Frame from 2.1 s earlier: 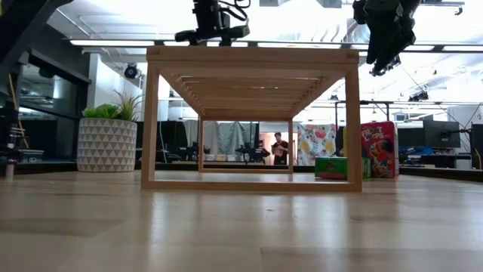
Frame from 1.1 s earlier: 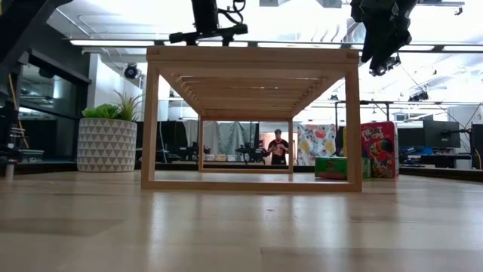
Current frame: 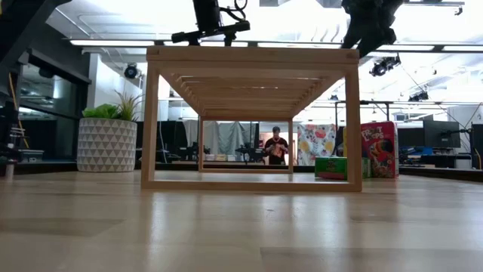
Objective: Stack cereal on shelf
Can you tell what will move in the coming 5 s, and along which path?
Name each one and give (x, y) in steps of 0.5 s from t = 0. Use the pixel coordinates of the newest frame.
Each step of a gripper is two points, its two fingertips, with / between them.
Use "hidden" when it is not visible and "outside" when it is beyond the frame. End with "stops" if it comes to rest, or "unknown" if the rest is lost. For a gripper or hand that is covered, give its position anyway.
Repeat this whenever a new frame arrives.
robot's left gripper: (210, 70)/(226, 67) (209, 69)/(226, 67) (206, 69)/(229, 65) (195, 37)/(216, 29) (175, 11)/(195, 11) (198, 34)/(199, 33) (205, 71)/(205, 71) (209, 79)/(209, 79) (197, 71)/(198, 71) (185, 49)/(185, 49) (189, 49)/(189, 49)
robot's right gripper: (343, 52)/(352, 62) (343, 52)/(352, 62) (343, 52)/(352, 62) (332, 43)/(342, 56) (267, 44)/(269, 46) (246, 69)/(246, 69) (237, 84)/(237, 84) (233, 89)/(233, 89) (252, 88)/(252, 88) (306, 72)/(306, 72) (371, 82)/(371, 82)

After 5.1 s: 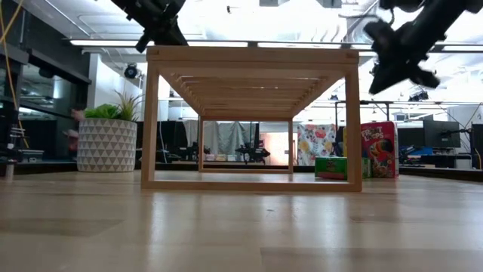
green cereal box: (343, 168) (343, 168) (343, 168) (343, 168) (341, 168) (366, 170) (385, 171) (387, 172) (387, 172) (384, 171) (380, 171)
robot's right gripper: (369, 95)/(369, 95) (352, 136)/(352, 136) (345, 148)/(345, 148) (344, 148)/(344, 148) (345, 158)/(345, 158) (367, 164)/(367, 164) (423, 151)/(423, 151) (388, 145)/(388, 145) (398, 155)/(398, 155) (419, 159)/(419, 159) (451, 147)/(451, 147)

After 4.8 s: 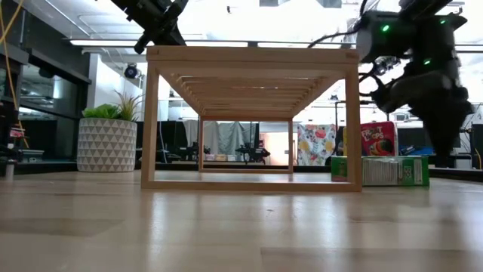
green cereal box: (380, 171) (380, 171) (380, 171) (381, 165) (386, 156) (391, 147) stops
robot's right gripper: (444, 159)/(444, 159) (413, 129)/(413, 129) (394, 150)/(394, 150) (405, 158)/(405, 158) (414, 164)/(414, 164) (422, 167)/(422, 167) outside outside (404, 24)/(373, 45) (435, 79)/(391, 93) (417, 98)/(373, 102)

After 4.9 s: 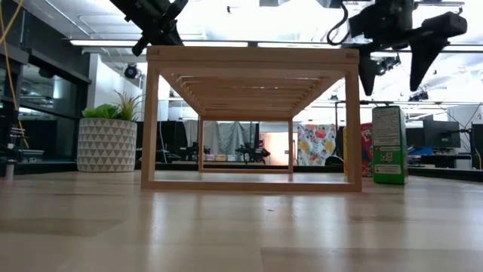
green cereal box: (390, 145) (390, 145) (392, 145) (387, 110) (303, 5) (269, 50) hidden hidden hidden (263, 62) (263, 62)
robot's left gripper: (187, 54)/(187, 54) (187, 55)/(187, 54) (187, 55)/(187, 55) (189, 34)/(189, 34) outside outside outside outside outside outside (188, 3)/(188, 2)
robot's right gripper: (412, 93)/(370, 97) (415, 123)/(371, 122) (418, 145)/(381, 141) (396, 105)/(385, 105) (311, 1)/(309, 3) (273, 58)/(273, 59) (254, 62)/(256, 63) (253, 61)/(255, 62) (255, 48)/(257, 50) (276, 16)/(278, 23) (284, 49)/(284, 50)

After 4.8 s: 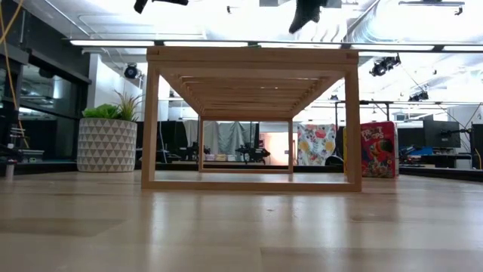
robot's right gripper: (291, 31)/(291, 32) (262, 64)/(262, 64) (257, 80)/(257, 80) (258, 78)/(258, 78) (261, 79)/(261, 79) (255, 74)/(255, 74) (253, 71)/(253, 71) (250, 74)/(250, 74) (248, 84)/(248, 84) (249, 81)/(249, 81) (336, 67)/(336, 67)

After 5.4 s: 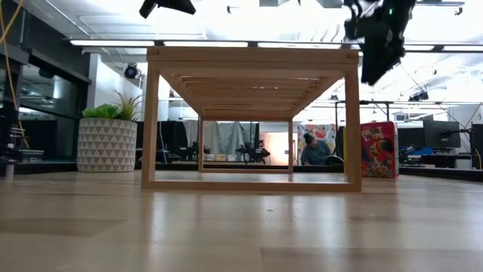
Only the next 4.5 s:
red Froot Loops box: (377, 150) (377, 150) (377, 150) (378, 149) (336, 82) (294, 15) (257, 20) (228, 41) (231, 54) (232, 54)
robot's right gripper: (363, 84)/(370, 86) (369, 124)/(382, 122) (379, 145)/(392, 141) (384, 145)/(390, 145) (377, 85)/(382, 89) outside (255, 19)/(258, 26) (236, 41)/(239, 47) (233, 38)/(237, 47) (253, 16)/(256, 25)

